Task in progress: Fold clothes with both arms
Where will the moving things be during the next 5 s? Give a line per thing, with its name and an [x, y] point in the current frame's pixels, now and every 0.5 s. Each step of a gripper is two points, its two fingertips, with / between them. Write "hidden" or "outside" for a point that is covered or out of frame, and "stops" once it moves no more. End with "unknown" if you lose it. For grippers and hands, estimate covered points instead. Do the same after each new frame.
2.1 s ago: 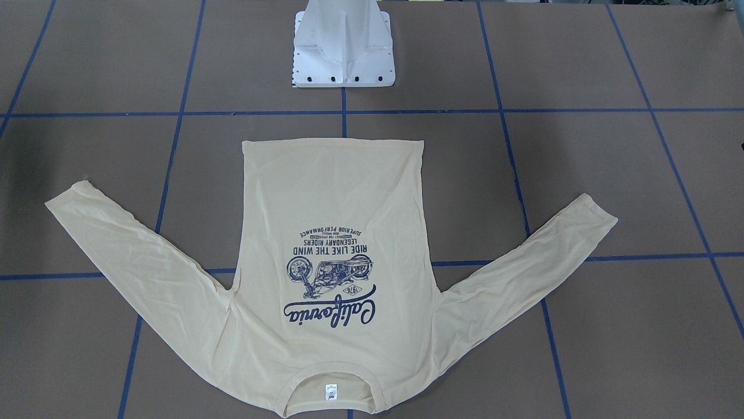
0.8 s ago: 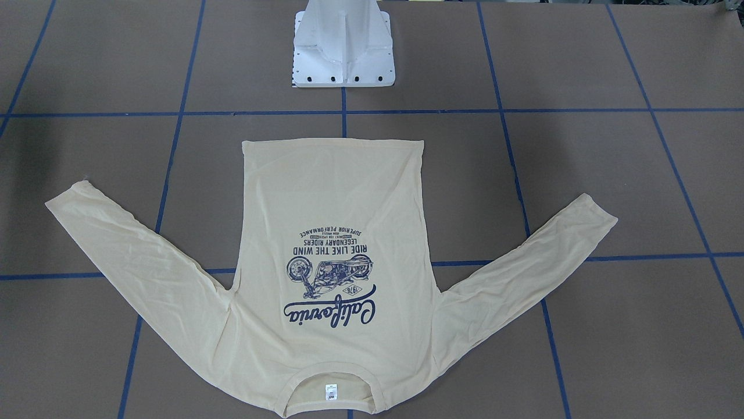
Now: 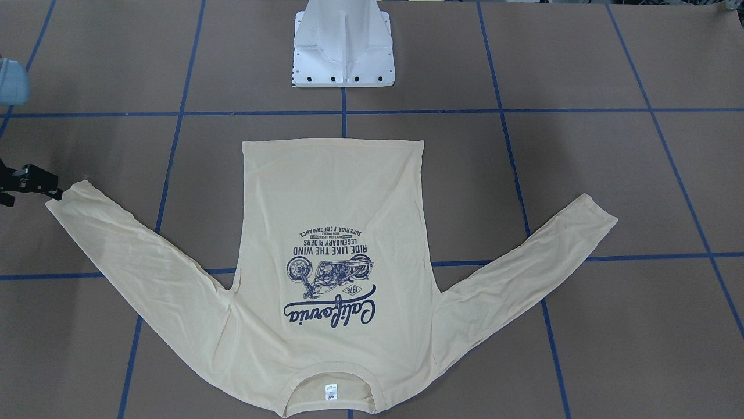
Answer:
cream long-sleeve shirt: [329, 283] [329, 283] [329, 283] [329, 283] [329, 283] [333, 285] [337, 286] [345, 286] [353, 285] stops
robot's right gripper: [60, 196]/[16, 202] [69, 199]/[29, 197] [69, 204]/[33, 199] [68, 206]/[39, 201] [58, 203]/[55, 203] [78, 207]/[78, 207] [213, 237]/[212, 236] [342, 263]/[342, 263] [401, 258]/[401, 258] [441, 281]/[441, 281] [463, 274]/[463, 274]

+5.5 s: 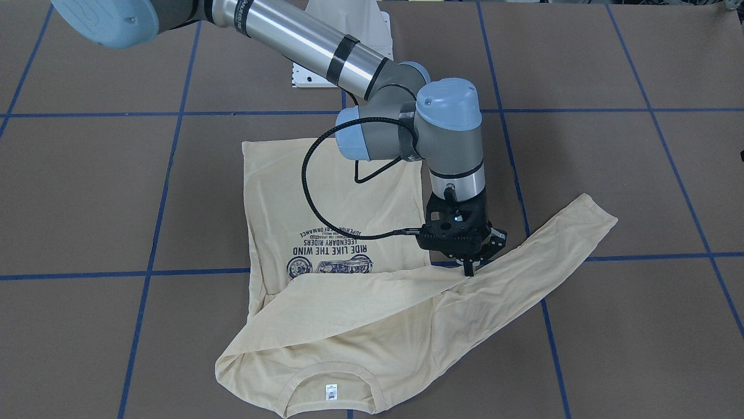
cream long-sleeve shirt: [357, 285] [357, 285] [357, 285] [357, 285] [357, 285] [357, 285] [355, 286] [354, 286] [348, 285] [341, 284] [338, 283]
robot's left gripper: outside/[737, 158] [740, 195]/[699, 176] [680, 210]/[642, 201] [646, 215]/[613, 208] [628, 220]/[604, 214] [621, 228]/[602, 223] [608, 223]/[608, 223] [568, 213]/[568, 212] [462, 220]/[461, 220] [322, 228]/[322, 228] [262, 250]/[262, 250]
robot's right gripper: [472, 275]/[472, 275] [485, 277]/[474, 276] [518, 272]/[469, 268] [492, 278]/[443, 274] [444, 282]/[398, 279] [318, 290]/[277, 288] [290, 290]/[250, 288] [215, 284]/[177, 282] [118, 279]/[79, 279] [66, 287]/[25, 287] [44, 294]/[2, 293]

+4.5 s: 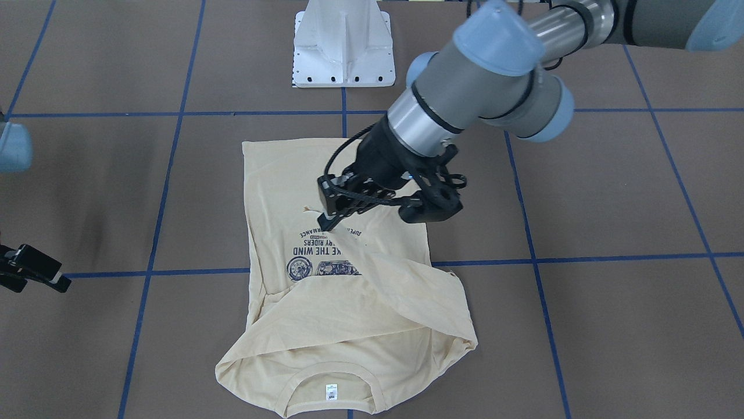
robot's left gripper: [324, 227]/[324, 227] [263, 249]/[262, 249] [237, 272]/[236, 272] [216, 280]/[209, 281] [245, 267]/[203, 270] [370, 230]/[334, 225] [460, 215]/[426, 207] [476, 219]/[443, 212] stops
robot's right gripper: [67, 287]/[26, 287] [44, 294]/[2, 293] [41, 296]/[0, 294] [38, 293]/outside [72, 283]/[35, 278] [200, 228]/[173, 217] [255, 165]/[229, 153] [253, 148]/[228, 137] [256, 144]/[235, 134] [255, 145]/[236, 136] [249, 145]/[242, 142]

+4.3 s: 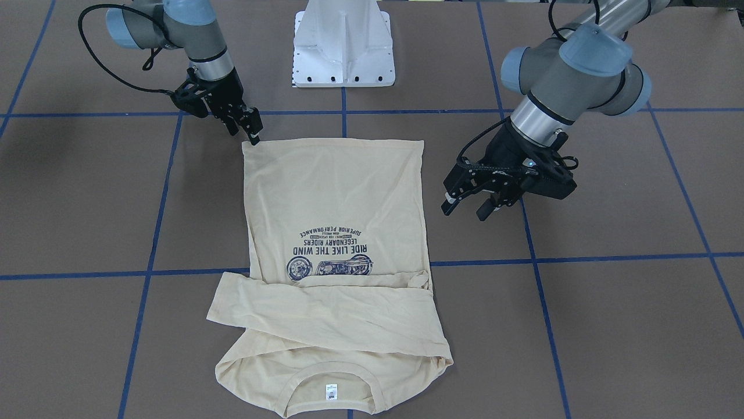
cream long-sleeve shirt: [334, 283] [334, 283] [334, 283] [333, 281] [330, 277] [327, 274] [327, 274] [327, 274] [328, 266] [331, 250] [331, 254]
robot's left gripper: [477, 219]/[444, 214] [477, 220]/[444, 214] [477, 220]/[444, 214] [472, 204]/[441, 203] [434, 155]/[408, 156] [418, 138]/[397, 140] [415, 135]/[395, 137] [410, 136]/[399, 137] [406, 132]/[406, 132] [421, 103]/[420, 103] [409, 75]/[409, 75]
robot's right gripper: [256, 144]/[236, 135] [253, 145]/[238, 138] [244, 146]/[244, 146] [238, 139]/[238, 139] [232, 128]/[232, 128] [232, 127]/[232, 127] [232, 127]/[232, 127] [231, 127]/[231, 127] [232, 126]/[232, 126] [239, 111]/[239, 111] [237, 79]/[237, 79]

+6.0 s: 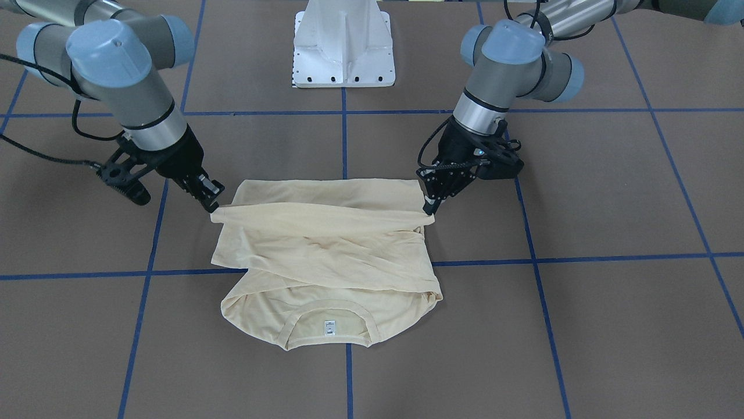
robot's left gripper: [426, 213]/[426, 213] [447, 248]/[447, 248] [445, 280]/[445, 280] [446, 291]/[446, 291] [456, 298]/[451, 300] [487, 309]/[479, 311] [500, 305]/[492, 306] [501, 303]/[493, 304] [506, 301]/[497, 303] stops
robot's right gripper: [213, 208]/[213, 208] [205, 271]/[205, 271] [214, 300]/[214, 300] [224, 310]/[224, 310] [233, 320]/[225, 316] [244, 312]/[208, 292] [236, 243]/[207, 222] [255, 205]/[231, 187] [256, 205]/[236, 185] [259, 212]/[239, 193] [258, 216]/[239, 198]

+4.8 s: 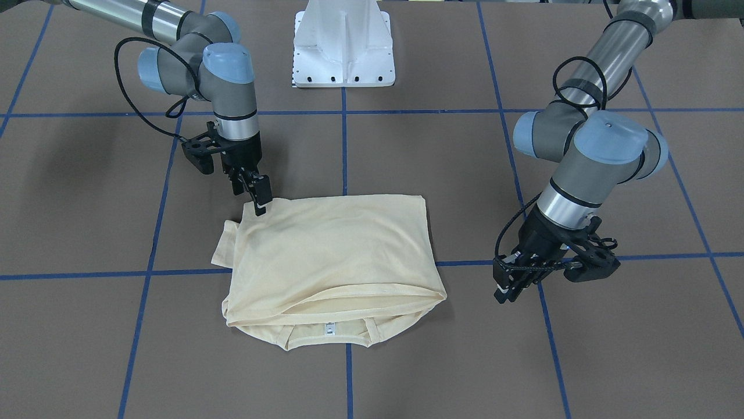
cream long-sleeve shirt: [332, 269] [331, 266] [329, 264] [313, 223] [304, 198] [303, 188] [302, 179] stops
robot's left gripper: [507, 300]/[498, 302] [507, 300]/[498, 302] [507, 300]/[497, 301] [498, 292]/[488, 293] [490, 276]/[478, 276] [459, 219]/[446, 218] [420, 185]/[405, 185] [403, 179]/[388, 180] [407, 178]/[393, 179] [410, 175]/[396, 178] [404, 179]/[391, 181]
robot's right gripper: [260, 215]/[239, 195] [253, 216]/[242, 205] [245, 204]/[244, 204] [254, 145]/[254, 144] [277, 89]/[275, 88] [273, 93]/[255, 80] [245, 149]/[215, 129] [231, 199]/[198, 177] [230, 208]/[198, 185] [229, 210]/[197, 187] [227, 214]/[195, 191]

